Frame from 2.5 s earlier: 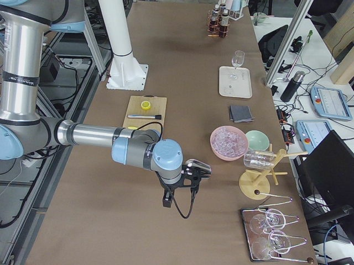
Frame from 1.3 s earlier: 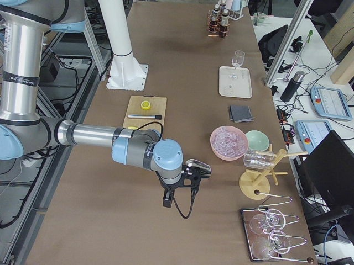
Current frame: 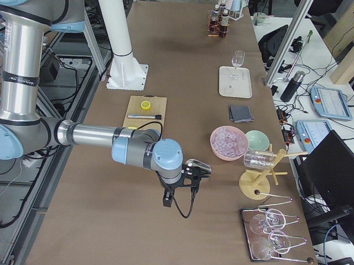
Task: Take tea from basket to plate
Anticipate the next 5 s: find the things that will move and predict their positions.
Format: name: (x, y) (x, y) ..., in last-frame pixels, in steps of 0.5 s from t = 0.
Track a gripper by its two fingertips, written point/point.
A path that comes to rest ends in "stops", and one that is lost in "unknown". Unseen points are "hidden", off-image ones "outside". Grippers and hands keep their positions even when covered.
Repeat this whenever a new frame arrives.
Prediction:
tea bottle with white cap: (214, 19) (214, 19) (214, 19) (214, 19) (214, 19) (214, 19) (214, 19) (214, 19) (213, 18) (212, 17) (207, 22)

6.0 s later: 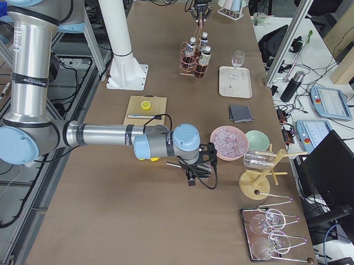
tea bottle with white cap: (203, 62) (198, 69) (194, 74) (193, 75) (193, 76) (192, 76) (192, 76) (192, 76) (192, 75) (193, 74) (197, 67)
copper wire basket: (194, 57) (190, 63) (186, 68) stops
tea bottle with white cap: (189, 54) (184, 59) (181, 63) hidden hidden hidden hidden hidden (180, 66) stops
tea bottle with white cap: (202, 47) (199, 53) (196, 58) hidden hidden hidden hidden hidden (195, 59) stops
robot's left gripper: (202, 29)/(199, 29) (196, 36)/(192, 36) (193, 42)/(189, 42) stops
robot's right gripper: (188, 162)/(191, 181) (204, 131)/(212, 148) (214, 100)/(221, 115) (214, 76)/(222, 89) (210, 57)/(219, 69) (200, 59)/(208, 68) (192, 58)/(201, 66) (190, 57)/(199, 65) (192, 59)/(200, 65) (195, 61)/(200, 65) (196, 54)/(199, 57)

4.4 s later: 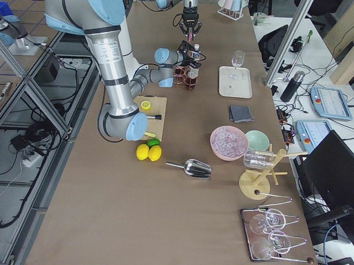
tea bottle with white cap: (192, 75) (196, 68) (200, 62) (211, 61) (225, 65) (237, 73) (243, 78) (238, 78) (236, 79) stops
copper wire basket: (186, 70) (187, 70) (187, 70) (187, 70) (187, 69) (189, 67) (194, 63) (203, 53) (210, 39) (219, 29) (220, 24)
tea bottle with white cap: (180, 66) (180, 66) (180, 66) (180, 66) (181, 65) (183, 63) (189, 59) (199, 50) (205, 36) (213, 25) (214, 19)
tea bottle with white cap: (195, 59) (195, 59) (195, 59) hidden hidden hidden (202, 54) (211, 44) (216, 31) (222, 21) (225, 16)
robot's left gripper: (192, 43)/(188, 43) (192, 43)/(188, 43) (192, 43)/(188, 43) (192, 43)/(188, 43) (192, 43)/(188, 43) (194, 41)/(191, 41) (200, 37)/(197, 37) (209, 26)/(205, 27) (217, 12)/(214, 12) outside outside
robot's right gripper: (194, 61)/(201, 65) (196, 56)/(199, 59) (202, 45)/(206, 47) (214, 38)/(218, 40) (232, 49)/(236, 51) (248, 65)/(252, 68) (249, 61)/(252, 64) (244, 63)/(247, 66) (241, 64)/(244, 67) (238, 60)/(245, 68) (235, 56)/(244, 65)

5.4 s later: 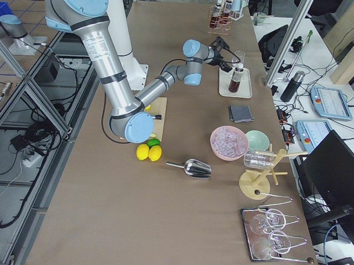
robot's right gripper: (223, 60)/(231, 70) (209, 93)/(214, 105) (199, 131)/(203, 147) (187, 158)/(189, 176) (187, 155)/(185, 173) (182, 159)/(177, 178) (176, 161)/(171, 180) (175, 164)/(170, 183) (177, 165)/(172, 184) stops

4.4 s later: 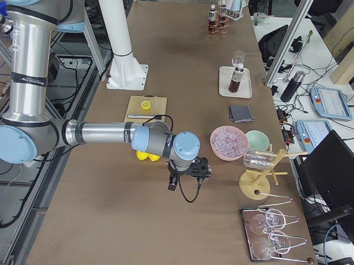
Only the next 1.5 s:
robot's left gripper: outside outside outside/(196, 2) outside/(195, 3)

